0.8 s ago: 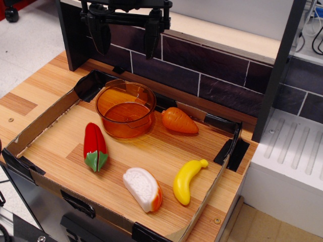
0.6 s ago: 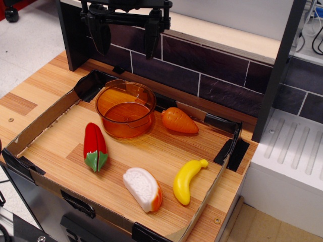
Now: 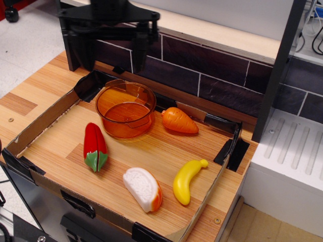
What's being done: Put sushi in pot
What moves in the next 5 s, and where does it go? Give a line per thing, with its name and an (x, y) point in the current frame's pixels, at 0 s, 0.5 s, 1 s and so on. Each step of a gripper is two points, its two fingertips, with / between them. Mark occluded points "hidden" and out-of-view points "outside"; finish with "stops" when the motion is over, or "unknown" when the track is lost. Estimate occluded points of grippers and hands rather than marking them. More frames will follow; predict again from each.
white and orange toy sushi: (143, 189) (143, 189) (143, 189) (143, 189) (143, 189) (142, 190) (141, 191) (140, 149) (133, 93) (121, 85) (117, 91)
black robot gripper: (87, 70)/(138, 72) (87, 113)/(140, 105) (108, 172)/(161, 158) (118, 192)/(166, 173) (123, 203)/(169, 183) (124, 204)/(164, 187) (125, 206)/(160, 192) (126, 164)/(158, 149) (120, 107)/(149, 90) (110, 99)/(135, 84) (108, 104)/(130, 90)

